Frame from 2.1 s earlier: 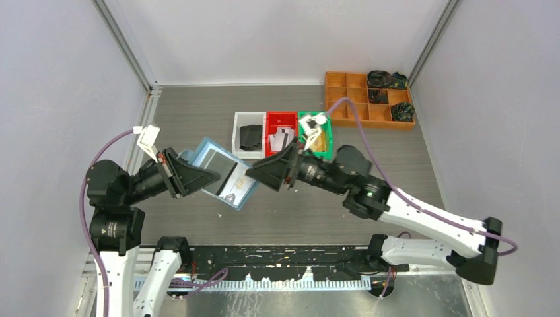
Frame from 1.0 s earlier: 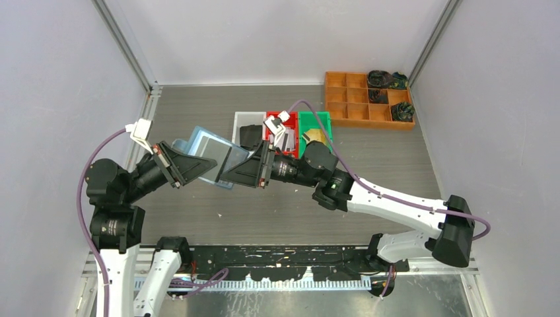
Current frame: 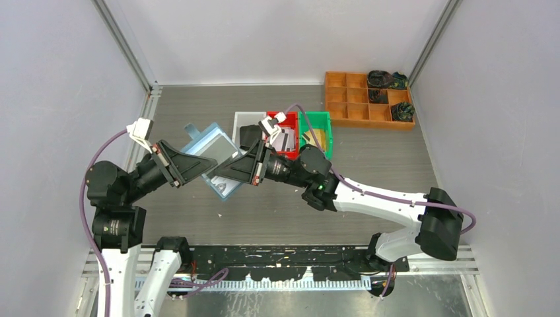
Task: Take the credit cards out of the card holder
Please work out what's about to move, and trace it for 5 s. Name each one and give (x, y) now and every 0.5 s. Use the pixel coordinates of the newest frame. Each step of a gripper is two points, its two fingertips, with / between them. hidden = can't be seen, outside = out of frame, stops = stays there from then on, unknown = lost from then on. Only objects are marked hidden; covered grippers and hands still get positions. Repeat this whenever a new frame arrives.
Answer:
blue card holder: (218, 161) (216, 159) (212, 152) (216, 157) (210, 152) (212, 154) (215, 160) (218, 165) (220, 168) (222, 175) (224, 182)
black credit card: (219, 158) (224, 160) (224, 163) (226, 166) (248, 167) (260, 123) (254, 131) (250, 137) (250, 137) (250, 137) hidden
silver-white credit card: (232, 178) (231, 174) (227, 166) (231, 173) (225, 165) (226, 168) (229, 175) (231, 181) (232, 184) (233, 193) (231, 201)
robot's left gripper: (215, 159)/(215, 159) (214, 156)/(214, 156) (213, 155)/(213, 154) (212, 155)/(213, 155) (206, 150)/(207, 150) (209, 155)/(210, 155) (214, 162)/(214, 162) (215, 163)/(215, 164) (216, 166)/(216, 167) (219, 174)/(219, 174) (221, 182)/(221, 184)
robot's right gripper: (216, 169)/(216, 169) (222, 173)/(222, 173) (223, 168)/(222, 169) (226, 161)/(226, 161) (257, 171)/(257, 172) (262, 124)/(262, 124) (252, 130)/(252, 130) (243, 135)/(252, 135) (242, 99)/(260, 96) (237, 159)/(237, 147) (223, 178)/(223, 177)

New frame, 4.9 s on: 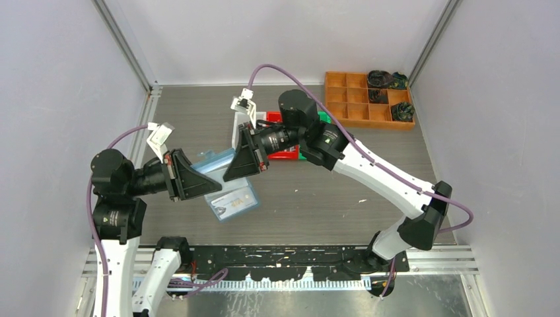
blue card holder: (224, 184) (222, 172) (220, 167) (219, 175) (219, 174) (220, 172) (222, 169) (224, 168) (223, 174) (223, 179) (225, 179)
silver-white credit card: (232, 202) (222, 190) (218, 186) (214, 188) (210, 184) (208, 179) (209, 174) (209, 170) (211, 174) (212, 180) (213, 180)
robot's left gripper: (221, 182)/(221, 183) (220, 181)/(220, 186) (219, 179)/(220, 180) (217, 187)/(218, 188) (215, 190)/(217, 194) (215, 183)/(218, 188) (212, 173)/(214, 175) (213, 166)/(214, 167) (214, 170)/(215, 170) (215, 178)/(217, 179) (217, 178)/(219, 179)
robot's right gripper: (223, 178)/(224, 177) (225, 156)/(225, 156) (220, 165)/(223, 159) (221, 177)/(227, 163) (223, 182)/(224, 180) (229, 173)/(230, 171) (228, 169)/(229, 167) (230, 170)/(231, 168) (248, 142)/(256, 138) (218, 176)/(225, 173) (222, 183)/(228, 180)

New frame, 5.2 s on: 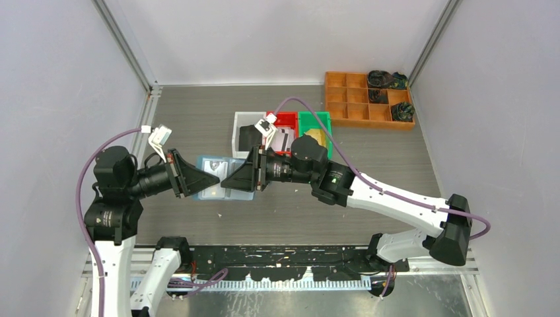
silver-white credit card: (213, 179) (214, 179) (215, 179) (215, 175) (215, 171) (217, 173) (227, 184) (257, 245) (261, 248) stops
robot's right gripper: (222, 182)/(226, 180) (223, 180)/(224, 180) (226, 181)/(226, 181) (228, 181)/(230, 180) (223, 174)/(224, 174) (228, 176)/(228, 176) (233, 177)/(233, 177) (226, 178)/(226, 178) (238, 179)/(245, 175) (245, 182)/(258, 165) (241, 184)/(245, 179)

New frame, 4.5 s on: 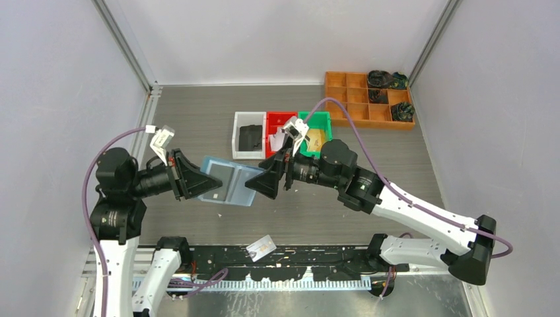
blue card holder: (229, 182) (232, 185) (226, 188) (224, 192) (226, 195) (219, 200) stops
silver-white credit card: (261, 248) (261, 248) (261, 248) (261, 248) (261, 248) (261, 248) (261, 248) hidden (270, 216) stops
robot's left gripper: (221, 178)/(221, 180) (223, 178)/(224, 180) (217, 177)/(219, 179) (219, 182)/(222, 185) (218, 191)/(220, 195) (212, 184)/(215, 190) (219, 185)/(223, 190) (194, 166)/(201, 170) (184, 165)/(192, 168) (182, 163)/(193, 166) (190, 169)/(203, 169)
robot's right gripper: (246, 181)/(259, 164) (242, 184)/(247, 178) (235, 182)/(236, 181) (233, 184)/(234, 184) (234, 183)/(244, 186) (256, 222)/(270, 207) (266, 264)/(269, 238) (261, 258)/(262, 235) (263, 222)/(268, 208) (264, 188)/(283, 170) (366, 144)/(390, 158)

